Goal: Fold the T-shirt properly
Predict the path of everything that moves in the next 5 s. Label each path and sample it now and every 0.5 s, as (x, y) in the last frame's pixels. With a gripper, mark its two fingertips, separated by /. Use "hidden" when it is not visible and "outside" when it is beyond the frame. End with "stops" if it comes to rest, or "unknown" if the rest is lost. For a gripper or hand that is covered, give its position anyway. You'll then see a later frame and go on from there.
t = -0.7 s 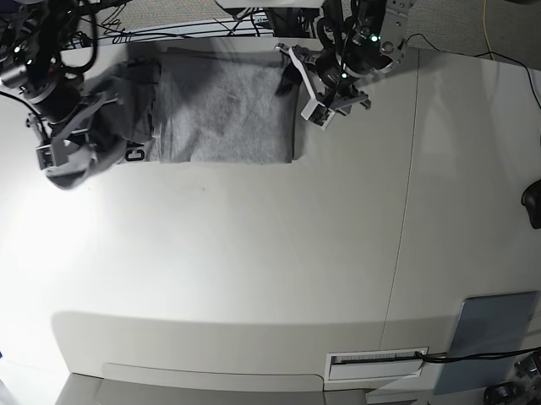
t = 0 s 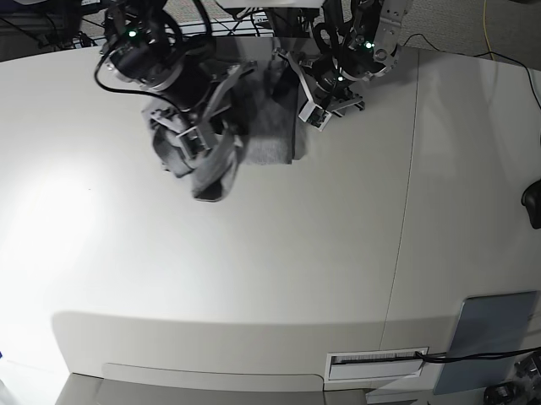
grey T-shirt with black lettering: (225, 118) (233, 118) (236, 117) (236, 117) (236, 117) (236, 117) (236, 117) (242, 116) (257, 113) (272, 110) (279, 111)
robot's left gripper: (302, 112)/(278, 98) (302, 112)/(278, 99) (301, 112)/(278, 98) (317, 133)/(292, 118) (327, 155)/(298, 140) (263, 107)/(239, 85) (251, 92)/(226, 73) (270, 93)/(268, 92) (364, 102)/(362, 102) (406, 124)/(380, 118) (341, 173)/(319, 162)
robot's right gripper: (247, 119)/(243, 121) (283, 113)/(279, 116) (308, 107)/(291, 122) (291, 132)/(272, 148) (151, 168)/(130, 178) (108, 152)/(87, 158) (105, 141)/(84, 147) stops

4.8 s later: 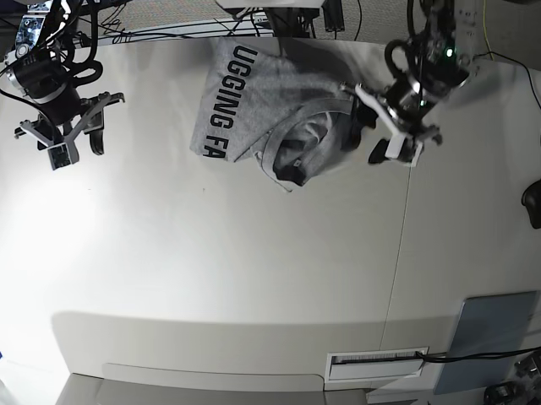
grey T-shirt with black lettering: (276, 110) (284, 114) (292, 118) (306, 135) (306, 135) (306, 135) (308, 135) (302, 143) (297, 152) stops
robot's left gripper: (369, 162)/(345, 151) (324, 189)/(304, 176) (318, 191)/(317, 190) (369, 209)/(351, 205) (349, 175)/(348, 174) (332, 95)/(331, 95) (326, 91)/(326, 91) (348, 157)/(347, 157) (359, 178)/(359, 178) (390, 120)/(389, 120) outside
robot's right gripper: (105, 142)/(84, 149) (105, 141)/(84, 147) (105, 141)/(84, 147) (105, 141)/(84, 147) (123, 165)/(115, 169) (201, 196)/(201, 196) (240, 180)/(240, 180) (245, 115)/(245, 115) (240, 103)/(239, 104) (125, 94)/(125, 94) outside

